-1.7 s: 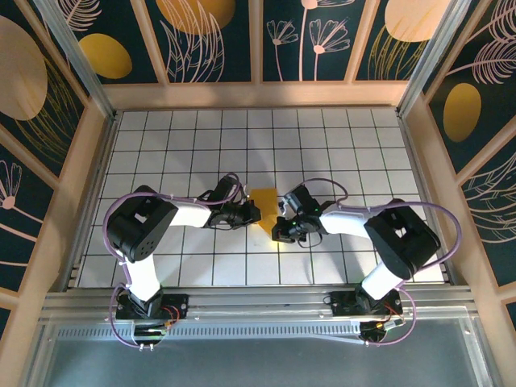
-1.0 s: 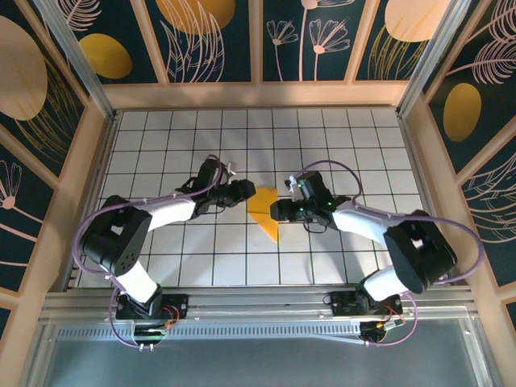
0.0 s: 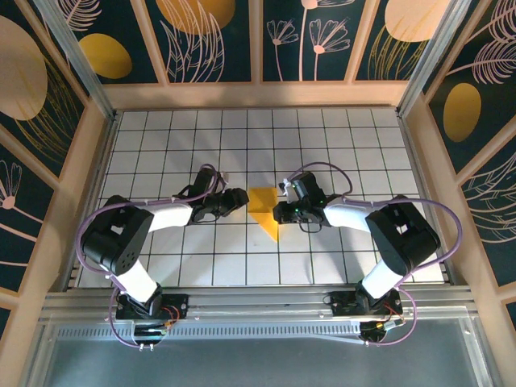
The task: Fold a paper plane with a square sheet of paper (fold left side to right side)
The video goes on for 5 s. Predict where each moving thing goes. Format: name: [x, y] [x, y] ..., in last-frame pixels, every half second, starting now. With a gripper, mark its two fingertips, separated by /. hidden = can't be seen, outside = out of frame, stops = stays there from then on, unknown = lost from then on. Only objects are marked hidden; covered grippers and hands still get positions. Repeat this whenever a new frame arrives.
robot's left gripper: [239, 205]/[247, 200] [243, 204]/[251, 199] [252, 195]/[254, 193] [251, 195]/[251, 195] [250, 201]/[250, 201] [252, 201]/[252, 201] [252, 201]/[252, 201] [248, 198]/[254, 193] [224, 192]/[232, 184] [229, 202]/[236, 196] [253, 211]/[261, 206]
robot's right gripper: [274, 215]/[274, 215] [274, 205]/[274, 205] [274, 204]/[274, 204] [278, 201]/[289, 200] [261, 227]/[274, 222] [263, 232]/[274, 228] [265, 231]/[271, 228] [269, 230]/[270, 230] [275, 231]/[275, 231] [276, 233]/[276, 233] [276, 235]/[276, 235]

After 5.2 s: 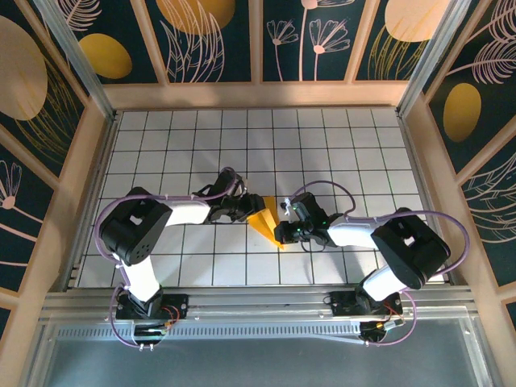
robot's right gripper: [275, 236]/[275, 236] [274, 236]/[276, 236] [272, 234]/[278, 233] [272, 219]/[280, 221] [265, 221]/[272, 223] [264, 222]/[267, 223] [265, 221]/[265, 221] [268, 219]/[268, 220] [268, 220]/[268, 220] [267, 220]/[269, 220] [267, 218]/[272, 220]

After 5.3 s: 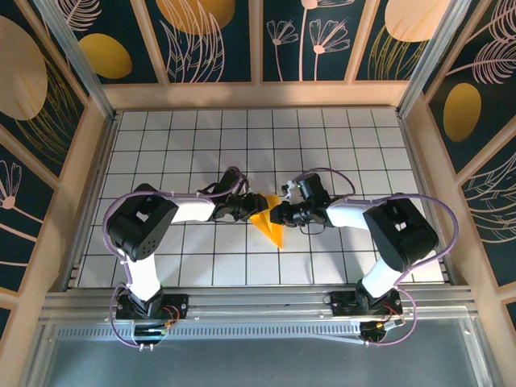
robot's left gripper: [259, 212]/[267, 208] [259, 212]/[266, 208] [259, 212]/[266, 208] [259, 212]/[266, 208] [259, 212]/[267, 208] [259, 212]/[267, 207] [259, 206]/[268, 201] [269, 201]/[269, 201] [268, 206]/[268, 206] stops
robot's right gripper: [269, 220]/[272, 220] [274, 220]/[274, 220] [276, 220]/[276, 220] [278, 219]/[278, 220] [278, 220]/[278, 220] [278, 220]/[279, 220] [278, 220]/[278, 220] [278, 220]/[278, 220] [278, 220]/[278, 220] [277, 220]/[278, 220] [279, 208]/[285, 209]

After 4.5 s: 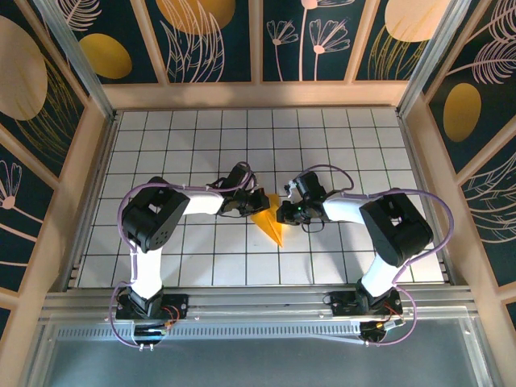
robot's right gripper: [277, 220]/[278, 220] [279, 207]/[286, 209] [276, 227]/[276, 227] [274, 236]/[274, 236] [274, 238]/[274, 238] [275, 240]/[275, 240] [276, 242]/[276, 242] [277, 243]/[277, 243] [277, 244]/[277, 244] [277, 244]/[277, 244] [279, 250]/[279, 250]

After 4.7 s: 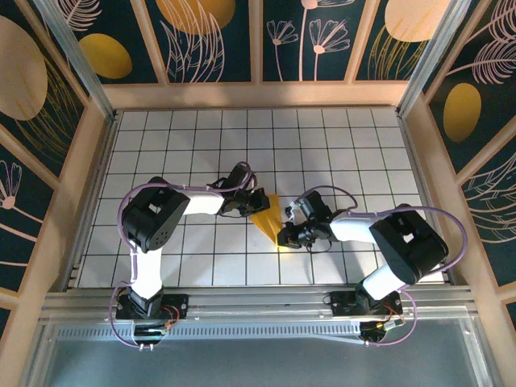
robot's left gripper: [268, 207]/[268, 207] [268, 207]/[268, 207] [268, 207]/[268, 207] [268, 207]/[268, 207] [268, 207]/[268, 207] [268, 207]/[268, 207] [263, 194]/[264, 194] [273, 209]/[273, 209] [273, 212]/[273, 212] [271, 212]/[271, 212] [265, 201]/[265, 201]
robot's right gripper: [277, 245]/[277, 245] [283, 254]/[283, 254] [275, 235]/[275, 235] stops

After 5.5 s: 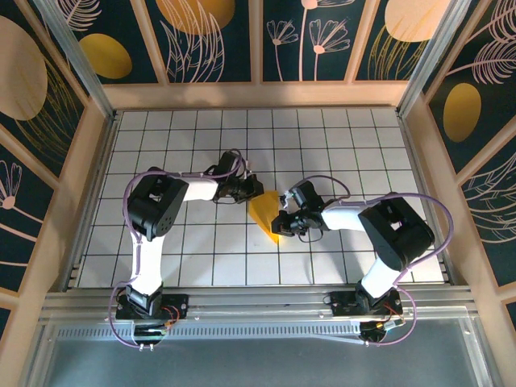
robot's left gripper: [262, 192]/[262, 192] [240, 177]/[240, 177] [267, 199]/[267, 199] stops
robot's right gripper: [273, 233]/[273, 233] [273, 232]/[273, 232] [273, 232]/[273, 232] [272, 232]/[273, 232] [272, 231]/[272, 231] [266, 220]/[266, 220] [265, 224]/[265, 224] [265, 223]/[265, 223] [262, 215]/[262, 215] [264, 216]/[264, 216] [266, 220]/[266, 220]

